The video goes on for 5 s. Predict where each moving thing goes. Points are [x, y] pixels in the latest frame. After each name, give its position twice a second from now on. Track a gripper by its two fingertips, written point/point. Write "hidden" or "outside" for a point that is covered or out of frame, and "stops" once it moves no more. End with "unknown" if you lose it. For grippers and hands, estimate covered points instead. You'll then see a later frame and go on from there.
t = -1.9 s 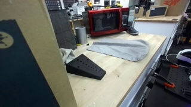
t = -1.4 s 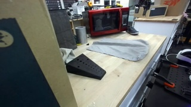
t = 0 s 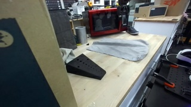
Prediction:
gripper: [127, 18]/[121, 20] [120, 23]/[115, 26] [116, 27]/[112, 30] [116, 27]/[112, 30] [112, 33]/[107, 36] [109, 35]/[104, 37] [110, 36]/[104, 38] [110, 35]/[103, 36] [111, 36]/[105, 37] [109, 37]/[102, 38] [104, 38]/[99, 39]

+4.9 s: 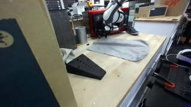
gripper: [106, 38]/[100, 38] [102, 39]/[99, 39] [103, 39]/[102, 39] [109, 38]/[105, 39] [109, 38]/[103, 40] [108, 37]/[102, 39] [112, 36]/[106, 40] [113, 36]/[107, 41] [113, 37]/[107, 41] [115, 34]/[110, 39] [114, 36]/[111, 38]

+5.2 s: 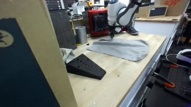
gripper: [113, 37]/[112, 38] [112, 37]/[111, 39] [111, 35]/[107, 40] [110, 37]/[106, 41] [109, 39]/[107, 41] [107, 40]/[107, 40] [109, 39]/[107, 41] [112, 37]/[108, 41] [110, 39]/[109, 40] [110, 40]/[110, 40] [109, 37]/[109, 37]

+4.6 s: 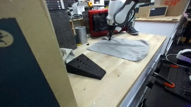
grey cloth: [122, 48] [122, 48] [122, 48] [122, 48] [122, 48] [122, 48] [122, 48] [122, 48] [123, 48] [125, 49] [126, 49]
gripper: [110, 40]/[110, 40] [109, 37]/[108, 37] [110, 36]/[108, 38] [110, 34]/[105, 38] [110, 36]/[106, 40] [108, 37]/[107, 38] [108, 36]/[108, 36] [113, 36]/[113, 36] [120, 38]/[120, 38] [124, 38]/[124, 38] [129, 38]/[129, 38]

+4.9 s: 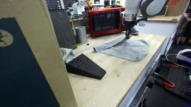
grey cloth: [125, 49] [127, 49] [129, 49] [131, 49] stops
gripper: [127, 38]/[127, 38] [134, 39]/[134, 39] [140, 39]/[140, 40] [144, 39]/[144, 39] [146, 39]/[146, 39] [147, 38]/[148, 40] [140, 39]/[140, 42] [129, 43]/[127, 45] [123, 48]/[118, 51] [123, 49]/[116, 51] [124, 52]/[120, 53]

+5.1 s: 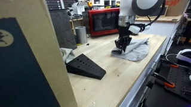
gripper: [124, 52]/[120, 53] [124, 52]/[124, 52] [130, 47]/[130, 47] [141, 38]/[141, 38] [142, 38]/[142, 38] [142, 41]/[144, 42] [131, 36]/[132, 37] [131, 35]/[130, 37] [132, 35]/[131, 37] [133, 36]/[132, 37] [132, 37]/[132, 39]

